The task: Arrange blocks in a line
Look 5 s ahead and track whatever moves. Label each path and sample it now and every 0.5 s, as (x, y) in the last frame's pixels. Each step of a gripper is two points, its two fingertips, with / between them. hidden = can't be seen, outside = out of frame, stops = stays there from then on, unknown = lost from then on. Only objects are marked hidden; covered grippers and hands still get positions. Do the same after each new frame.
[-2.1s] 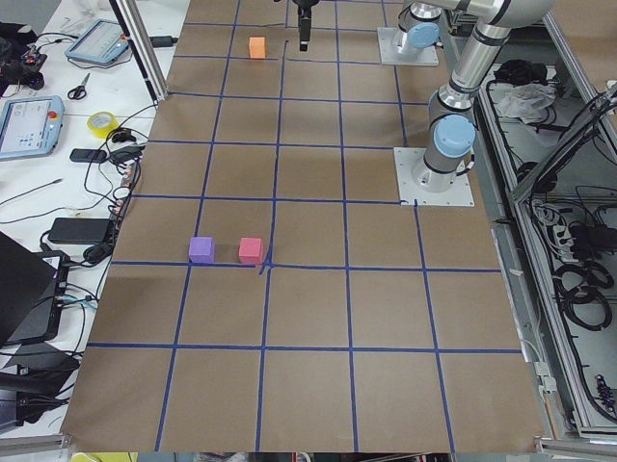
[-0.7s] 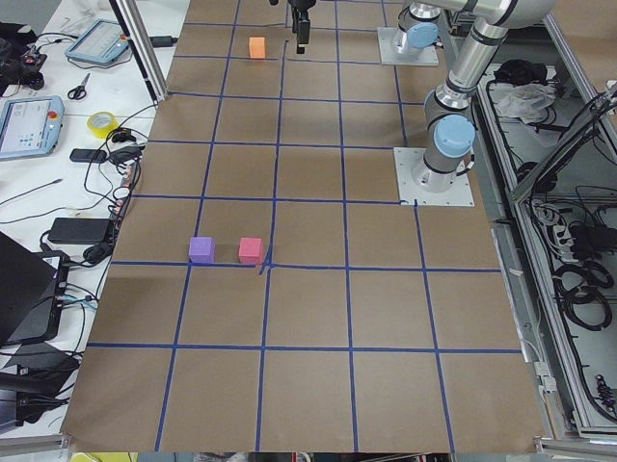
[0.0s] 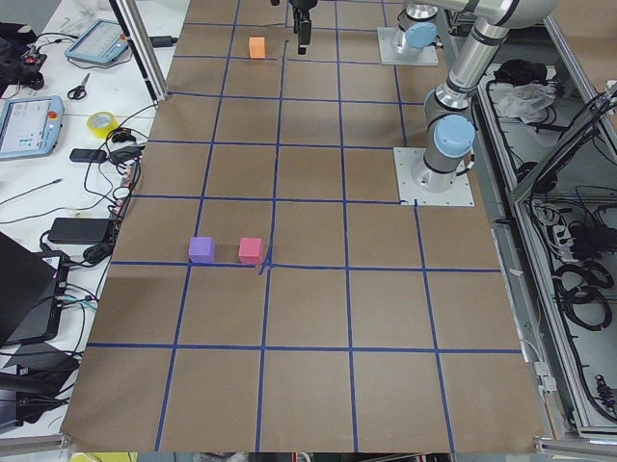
orange block: (257, 47) (257, 47) (257, 47) (257, 46) (257, 44) (255, 44) (252, 62) (251, 79) (251, 86) (250, 93) (250, 96)
robot's left gripper: (301, 55)/(297, 36) (301, 55)/(297, 36) (302, 55)/(297, 36) (302, 55)/(297, 35) (302, 54)/(298, 35) (303, 54)/(298, 34) (303, 56)/(298, 37) (302, 57)/(298, 39) (306, 60)/(301, 43) (304, 65)/(299, 47) (297, 66)/(292, 48)
robot's right gripper: outside (246, 27)/(247, 14) (248, 45)/(249, 33) (252, 53)/(252, 41) (253, 53)/(253, 44) (250, 47)/(251, 40) (244, 64)/(247, 57) (244, 91)/(247, 83) (244, 99)/(245, 91) (245, 102)/(246, 94) (242, 97)/(244, 83)

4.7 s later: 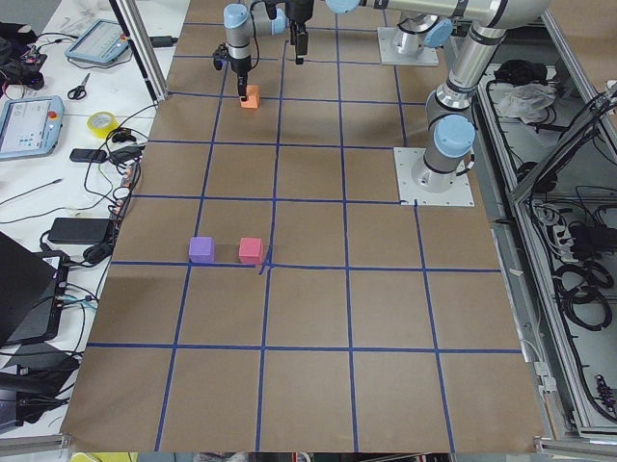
orange block: (250, 96) (250, 96) (250, 96) (250, 96) (250, 96) (250, 96) (250, 96) (250, 96) (246, 100) (239, 107) (228, 128)
robot's left gripper: (299, 65)/(294, 47) (296, 68)/(292, 49) (287, 86)/(283, 66) (266, 87)/(263, 67) (256, 88)/(256, 70) (252, 95)/(250, 79) (250, 100)/(249, 84) (250, 104)/(250, 89) (251, 103)/(251, 94) (242, 109)/(241, 101) (229, 134)/(227, 125)
robot's right gripper: (244, 102)/(245, 92) (241, 84)/(243, 70) (241, 37)/(245, 24) outside outside stops

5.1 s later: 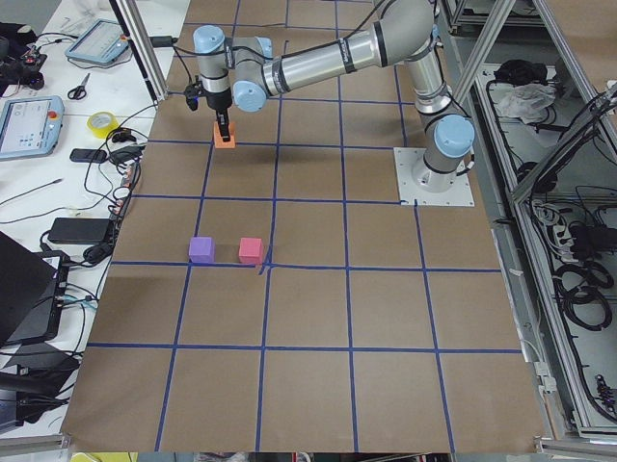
orange block: (225, 135) (224, 170) (223, 205) (223, 240) (223, 243) (223, 244) stops
robot's left gripper: (226, 143)/(225, 134) (220, 189)/(219, 177) (221, 229)/(222, 215) (224, 249)/(224, 235) (223, 249)/(223, 235) (223, 252)/(223, 237) (225, 253)/(226, 239) stops

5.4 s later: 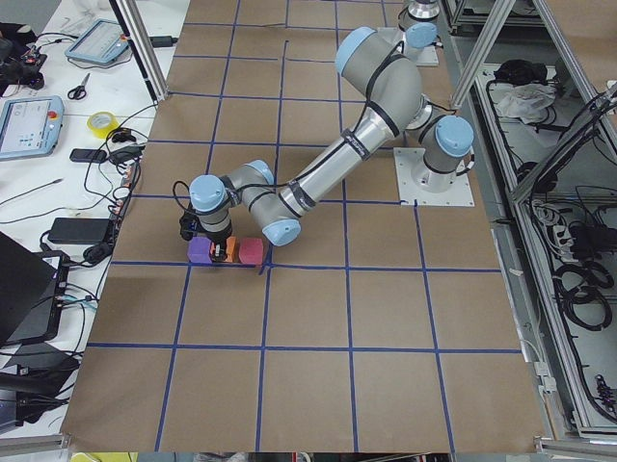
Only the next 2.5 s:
robot's left gripper: (224, 256)/(226, 242) (222, 258)/(224, 243) (217, 263)/(220, 237) (209, 227)/(215, 202) (239, 160)/(243, 135) (264, 80)/(267, 59)

